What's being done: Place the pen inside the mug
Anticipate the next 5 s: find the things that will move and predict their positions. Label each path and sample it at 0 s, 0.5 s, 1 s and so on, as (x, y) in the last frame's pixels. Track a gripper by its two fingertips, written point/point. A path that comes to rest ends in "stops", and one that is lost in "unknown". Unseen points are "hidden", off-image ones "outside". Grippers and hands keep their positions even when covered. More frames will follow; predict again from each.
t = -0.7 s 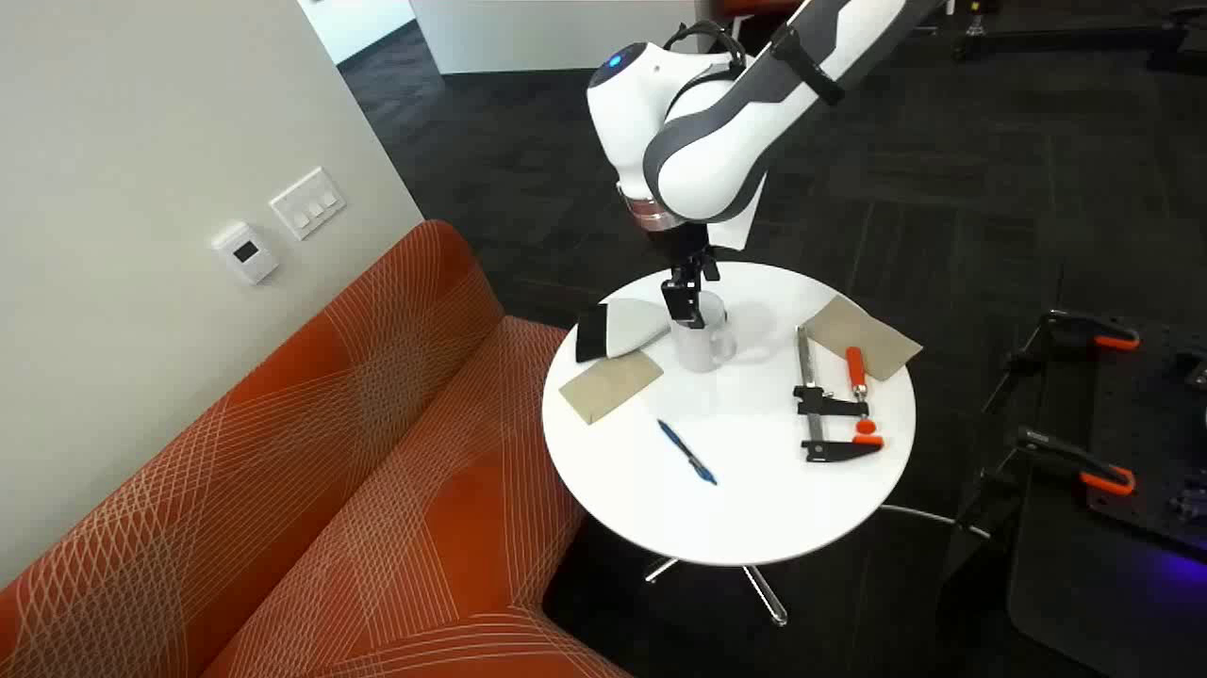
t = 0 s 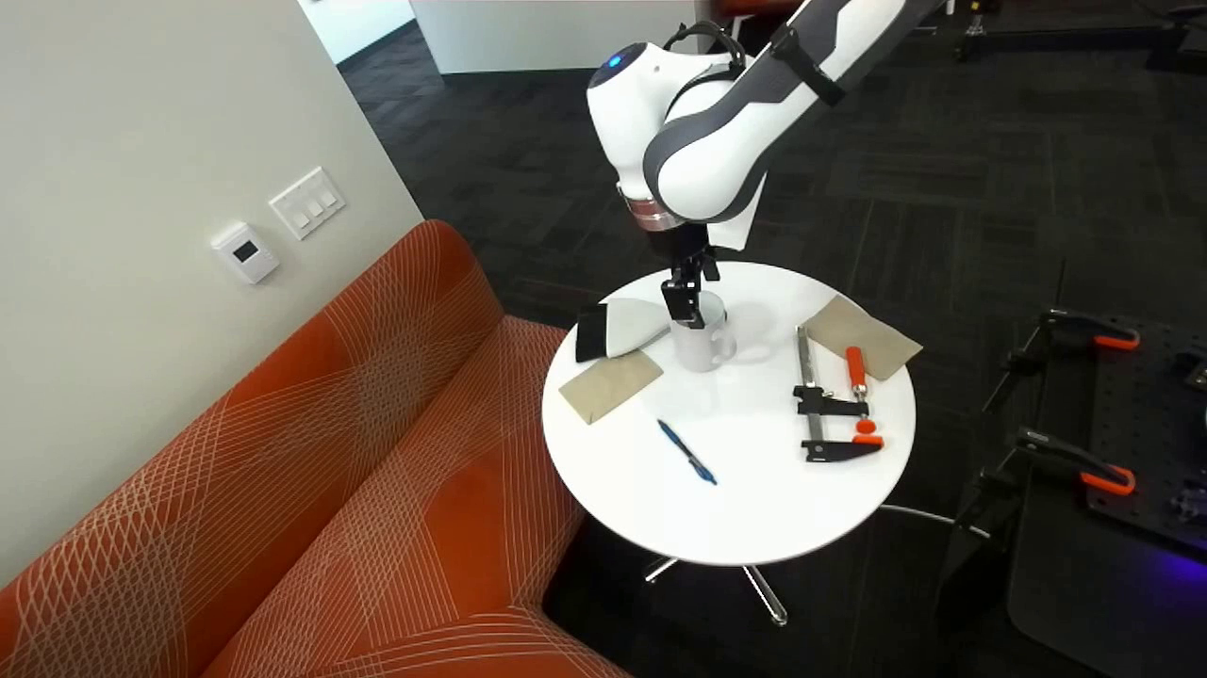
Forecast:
blue pen: (686, 452) (686, 452) (686, 452) (686, 452) (686, 452) (686, 452) (686, 452) (686, 452) (685, 452) (678, 443) (655, 389)
gripper: (712, 281)/(698, 325) (712, 281)/(698, 325) (708, 287)/(694, 331) (692, 326)/(668, 373) (693, 383)/(656, 424) (696, 409)/(658, 444) (695, 410)/(656, 443) (688, 415)/(657, 443) (673, 425)/(663, 434) (657, 422)/(652, 426) (637, 364)/(631, 369)

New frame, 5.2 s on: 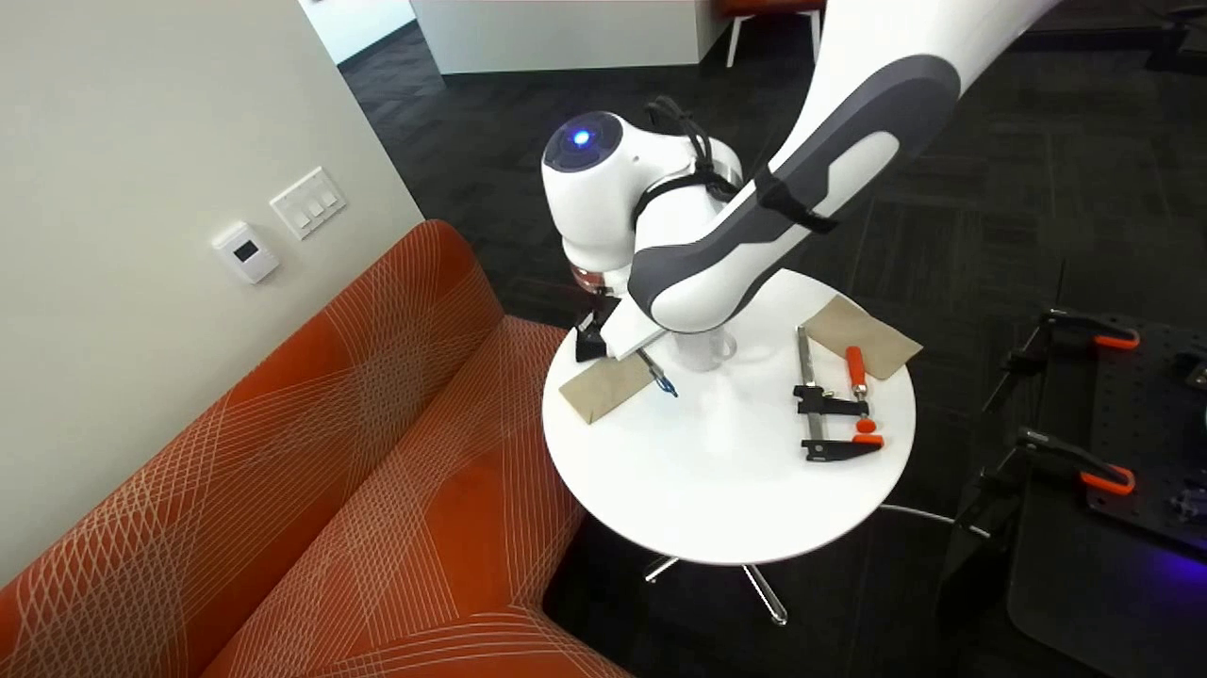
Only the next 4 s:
blue pen: (647, 362) (647, 310) hidden hidden hidden hidden hidden hidden hidden
gripper: (630, 335)/(623, 340) (627, 274)/(621, 279) (627, 239)/(621, 243) (641, 220)/(634, 223) (673, 218)/(666, 220) (688, 241)/(681, 243) (689, 270)/(683, 273) (696, 275)/(664, 287) (699, 245)/(644, 262)

